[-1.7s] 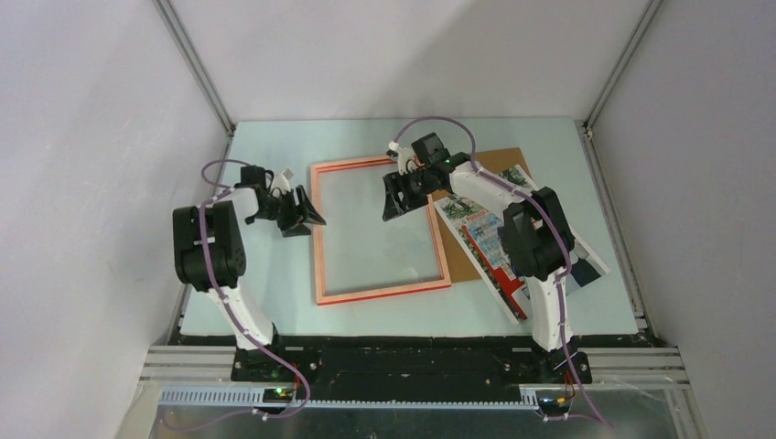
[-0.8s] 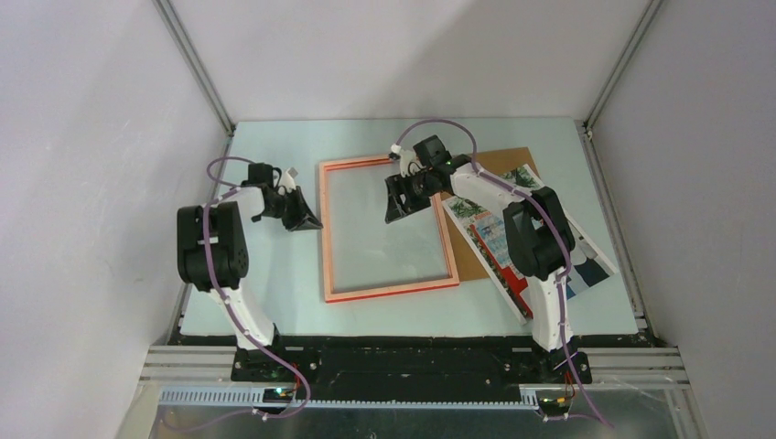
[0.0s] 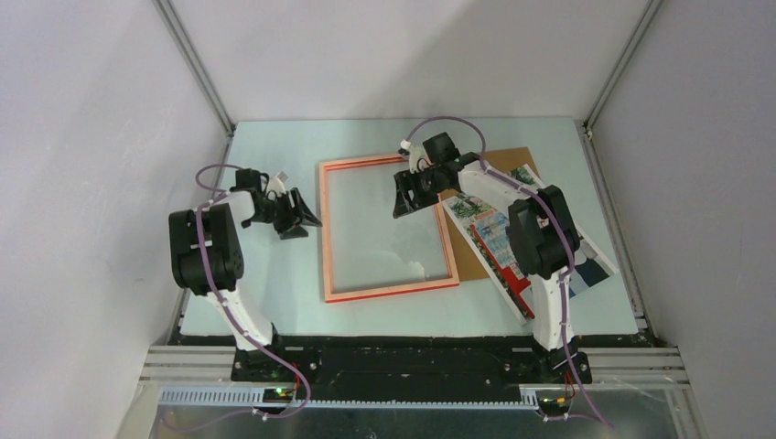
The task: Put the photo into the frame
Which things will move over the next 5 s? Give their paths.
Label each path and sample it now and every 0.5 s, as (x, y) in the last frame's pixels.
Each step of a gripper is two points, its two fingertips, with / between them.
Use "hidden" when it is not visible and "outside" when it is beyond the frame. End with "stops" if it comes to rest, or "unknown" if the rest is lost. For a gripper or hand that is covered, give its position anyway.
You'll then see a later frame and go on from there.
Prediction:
robot's left gripper: (309, 233)/(321, 224) (324, 230)/(335, 221) (330, 225)/(330, 225) (321, 230)/(321, 230) (317, 231)/(327, 222) (323, 230)/(334, 221) (323, 230)/(334, 221) (323, 229)/(334, 221) (324, 229)/(334, 221) (327, 224)/(327, 224) (321, 221)/(322, 220)
robot's right gripper: (396, 215)/(410, 210) (395, 216)/(410, 210) (395, 216)/(410, 211) (399, 215)/(415, 210) (416, 208)/(440, 201) (415, 211)/(439, 203) (415, 219)/(440, 210) (411, 221)/(437, 212) (403, 224)/(427, 216) stops

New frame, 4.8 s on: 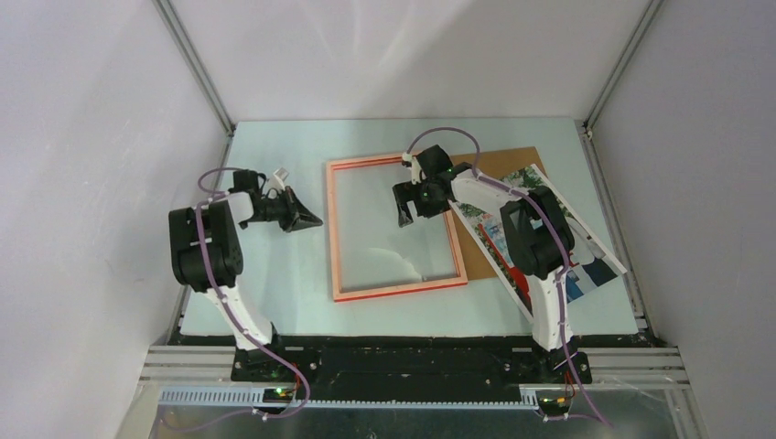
clear plastic sheet: (380, 224) (378, 224) (377, 224) (375, 225) (370, 226) (367, 224) (362, 219) (369, 213) (378, 208) (385, 205) (388, 211)
robot's left gripper: (322, 222)/(322, 222) (322, 226)/(323, 224) (322, 229)/(325, 226) (324, 232)/(328, 225) (326, 232)/(327, 231) (322, 230)/(322, 230) (320, 214)/(320, 214) (324, 202)/(324, 202) (341, 179)/(341, 179) (349, 177)/(349, 177) (359, 188)/(359, 188)
robot's right gripper: (401, 224)/(426, 216) (401, 223)/(426, 215) (401, 225)/(425, 217) (396, 226)/(420, 218) (392, 229)/(414, 221) (392, 229)/(415, 220) (399, 208)/(424, 195) (413, 199)/(440, 186) (427, 192)/(454, 182) (437, 199)/(459, 194) (444, 193)/(467, 190)

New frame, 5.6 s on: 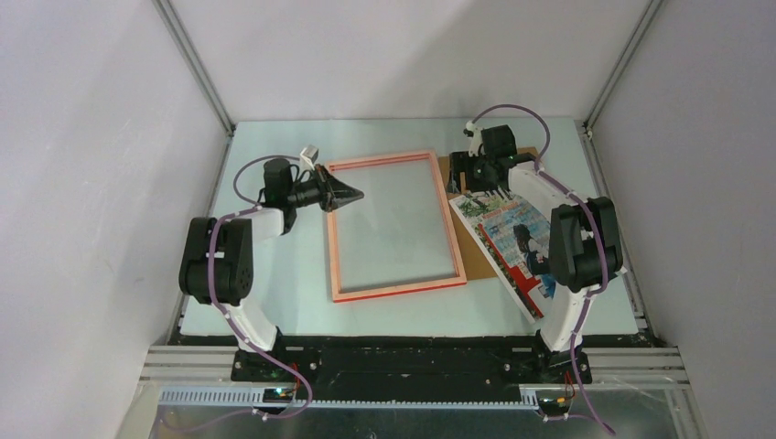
robot's right gripper: (449, 190)/(472, 188) (448, 191)/(471, 189) (446, 191)/(468, 189) (442, 193)/(464, 191) (440, 200)/(458, 198) (439, 205)/(454, 203) stops

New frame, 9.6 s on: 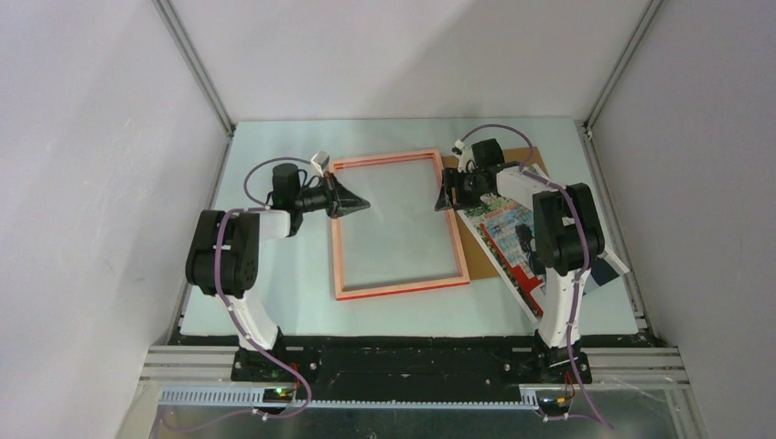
robot's left gripper: (370, 204)/(370, 204) (370, 204)/(370, 204) (370, 204)/(370, 204) (371, 204)/(371, 204) (372, 205)/(372, 205) (372, 205)/(372, 205) (372, 205)/(372, 205) (372, 206)/(372, 206) (369, 208)/(369, 208) (362, 220)/(362, 220) (362, 217)/(362, 217)

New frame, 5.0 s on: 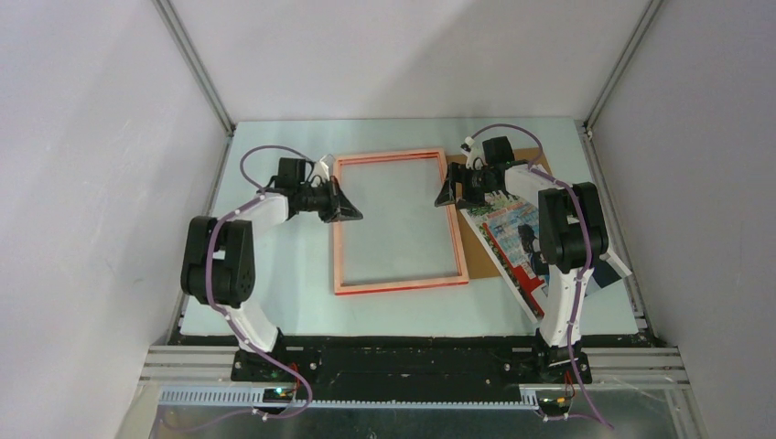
robot's left gripper: (362, 216)/(362, 216) (365, 210)/(365, 210) (367, 204)/(367, 204) stops

